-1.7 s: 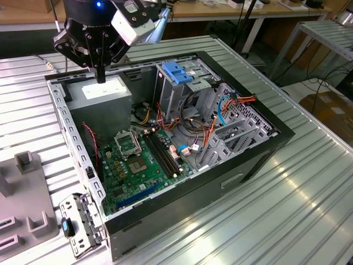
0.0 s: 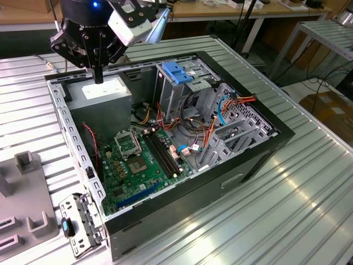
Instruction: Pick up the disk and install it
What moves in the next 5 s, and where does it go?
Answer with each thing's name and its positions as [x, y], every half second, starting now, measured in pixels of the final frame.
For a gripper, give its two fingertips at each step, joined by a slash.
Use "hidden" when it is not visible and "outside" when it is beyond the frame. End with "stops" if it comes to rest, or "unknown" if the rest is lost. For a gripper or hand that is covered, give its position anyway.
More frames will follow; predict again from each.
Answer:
gripper: [100, 83]/[100, 83] [99, 83]/[99, 83] [99, 83]/[98, 83] [98, 83]/[98, 83] [97, 84]/[97, 84] [96, 84]/[96, 84] [95, 84]/[95, 84] [94, 84]/[94, 84] stops

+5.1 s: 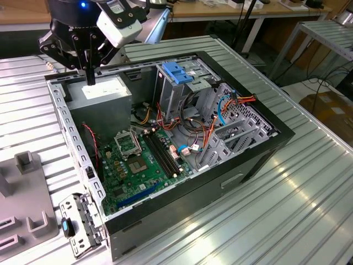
gripper: [92, 85]/[92, 85] [91, 85]/[91, 85] [91, 85]/[90, 85] [89, 85]/[89, 85] [88, 86]/[87, 86] [87, 86]/[86, 86] [85, 86]/[85, 86] [84, 86]/[84, 86] [83, 87]/[82, 87] stops

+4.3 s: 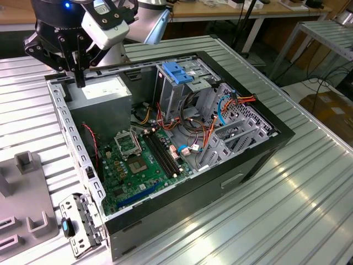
gripper: [82, 87]/[82, 87] [81, 87]/[81, 87] [80, 87]/[79, 87] [78, 88]/[78, 88] [77, 88]/[77, 88] [76, 88]/[76, 88] [75, 88]/[75, 88] [74, 89]/[74, 89] [73, 89]/[73, 89] stops

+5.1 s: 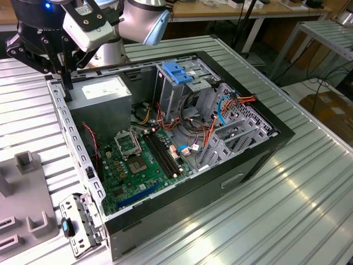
gripper: [70, 89]/[70, 89] [69, 90]/[69, 90] [68, 90]/[67, 90] [66, 90]/[66, 90] [65, 91]/[65, 91] [63, 91]/[63, 91] [62, 91]/[62, 91] [61, 91]/[61, 91] [60, 92]/[59, 92] stops

